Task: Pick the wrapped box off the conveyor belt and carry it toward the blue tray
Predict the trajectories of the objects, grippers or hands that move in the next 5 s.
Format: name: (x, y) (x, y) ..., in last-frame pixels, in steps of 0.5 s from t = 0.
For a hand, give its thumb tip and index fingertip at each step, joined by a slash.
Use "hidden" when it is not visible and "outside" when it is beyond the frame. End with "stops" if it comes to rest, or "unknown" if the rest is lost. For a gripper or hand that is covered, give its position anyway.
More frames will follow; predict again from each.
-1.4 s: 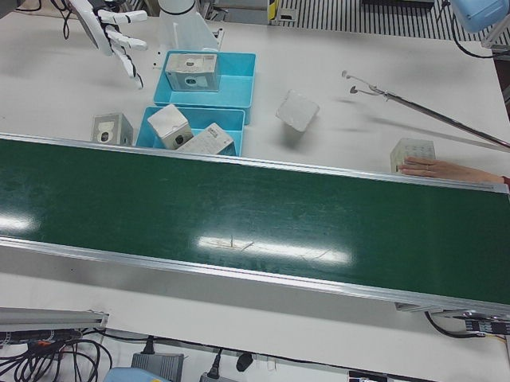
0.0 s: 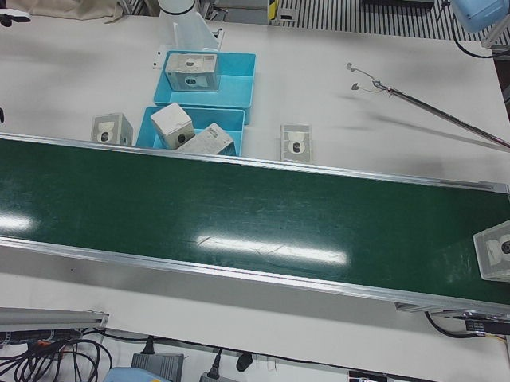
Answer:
wrapped white box: (508, 249) (499, 246) (487, 243) (473, 240) (454, 236) (434, 233) (414, 230) (395, 228) (376, 225) (357, 223) (336, 221)
wrapped white box: (296, 145) (296, 145) (296, 145) (296, 145) (296, 145) (390, 150) (477, 161) hidden hidden hidden hidden
wrapped white box: (173, 126) (172, 126) (172, 126) (171, 126) (171, 126) (171, 126) (171, 126) (170, 124) (167, 120) (164, 116) (274, 139)
metal reacher with green handle: (445, 116) (447, 115) (449, 113) (440, 117) (414, 128) (447, 119) (451, 107) (402, 108) (359, 111) (315, 114) (359, 103)

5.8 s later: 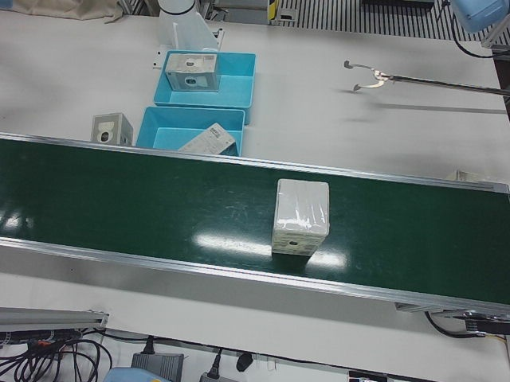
wrapped white box: (301, 216) (278, 214) (255, 211) (233, 209) (213, 207) (194, 204) (174, 202) (157, 200) (139, 198) (121, 196) (104, 195)
wrapped white box with printed text: (209, 146) (201, 142) (194, 139) (206, 137) (303, 140) (400, 143) (463, 149) (466, 159) (469, 169) (469, 165) (469, 160)
metal reacher with green handle: (442, 84) (407, 95) (372, 106) (351, 113) (394, 106) (438, 99) (462, 100) (449, 116) (437, 131) stops

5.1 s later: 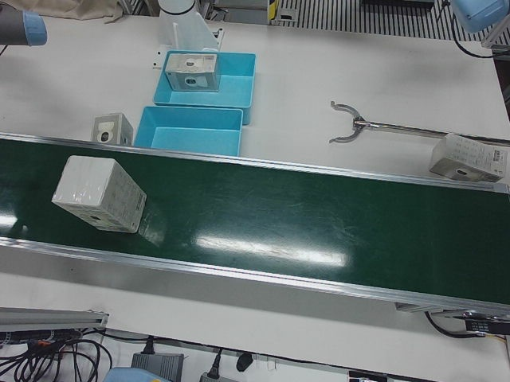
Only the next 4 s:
wrapped white box: (99, 194) (80, 192) (64, 189) (49, 186) (34, 183) (56, 136) (80, 87) (112, 78) (152, 100)
left white robot hand: outside (6, 112)/(16, 142) (10, 115)/(16, 155) (18, 119)/(17, 178) (25, 123)/(18, 202) (41, 85)/(40, 153) (57, 45)/(62, 103) (81, 22)/(83, 69) (111, 11)/(101, 48)

